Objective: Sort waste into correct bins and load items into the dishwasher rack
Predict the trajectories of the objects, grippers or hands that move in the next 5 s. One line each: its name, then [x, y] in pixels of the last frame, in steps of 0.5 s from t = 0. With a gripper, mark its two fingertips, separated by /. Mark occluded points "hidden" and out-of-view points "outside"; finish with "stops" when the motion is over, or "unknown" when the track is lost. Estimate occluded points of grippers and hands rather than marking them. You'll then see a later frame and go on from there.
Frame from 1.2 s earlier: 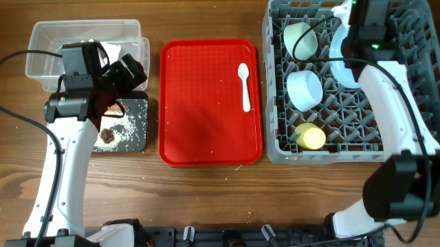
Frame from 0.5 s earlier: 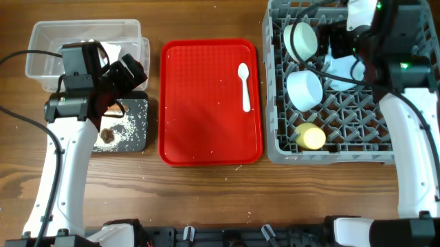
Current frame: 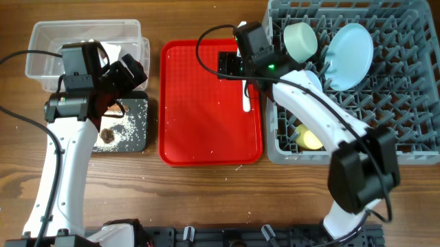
white plastic spoon: [245, 86] [245, 86] [242, 87] [238, 87] [305, 84] [362, 116] [360, 126] stops
robot's right gripper: [221, 62]/[247, 62] [235, 80]/[249, 83] [239, 86]/[239, 86] [237, 88]/[238, 88] [355, 75]/[356, 75] [363, 105]/[364, 105] [362, 70]/[382, 99] [324, 85]/[364, 86] [316, 111]/[357, 104] [312, 123]/[350, 119] [309, 127]/[346, 123]

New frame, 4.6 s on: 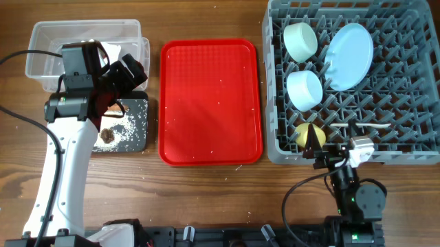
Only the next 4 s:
robot's left gripper: [113, 86]/[141, 67] [113, 86]/[141, 67] [110, 95]/[140, 75] [102, 108]/[133, 100] [106, 122]/[141, 122] [115, 132]/[148, 129] stops

